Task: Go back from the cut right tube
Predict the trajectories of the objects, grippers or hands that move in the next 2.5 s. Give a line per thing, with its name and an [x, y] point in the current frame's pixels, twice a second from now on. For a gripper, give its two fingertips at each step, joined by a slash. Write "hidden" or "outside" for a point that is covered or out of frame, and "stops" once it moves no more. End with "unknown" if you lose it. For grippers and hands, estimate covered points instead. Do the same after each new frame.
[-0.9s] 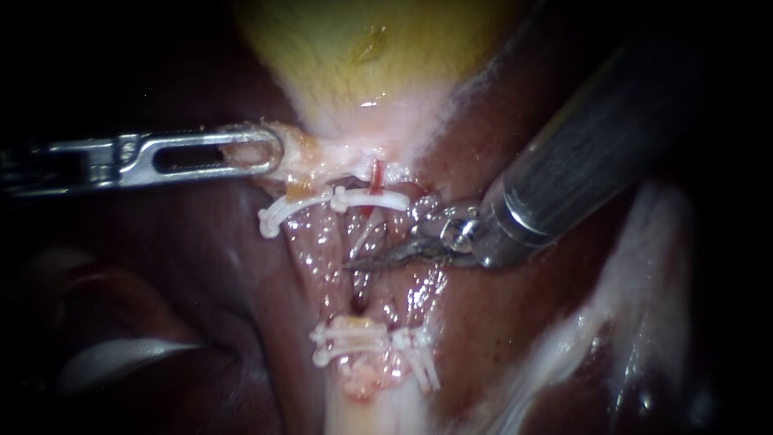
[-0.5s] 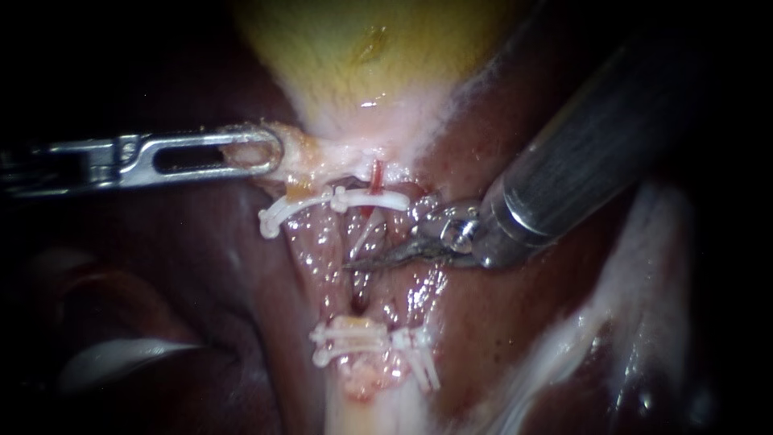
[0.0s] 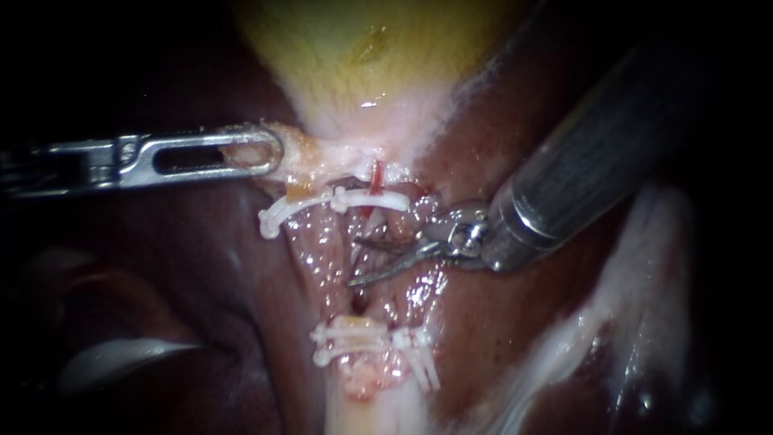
left gripper: [283, 150]/[278, 157] [281, 150]/[277, 157] [280, 150]/[275, 157] [279, 150]/[274, 157] [284, 152]/[279, 160] [320, 162]/[314, 168]
right gripper: [355, 240]/[348, 284] [358, 247]/[350, 292] [403, 235]/[403, 291] [449, 224]/[457, 289] [492, 214]/[498, 282] [495, 213]/[501, 280]

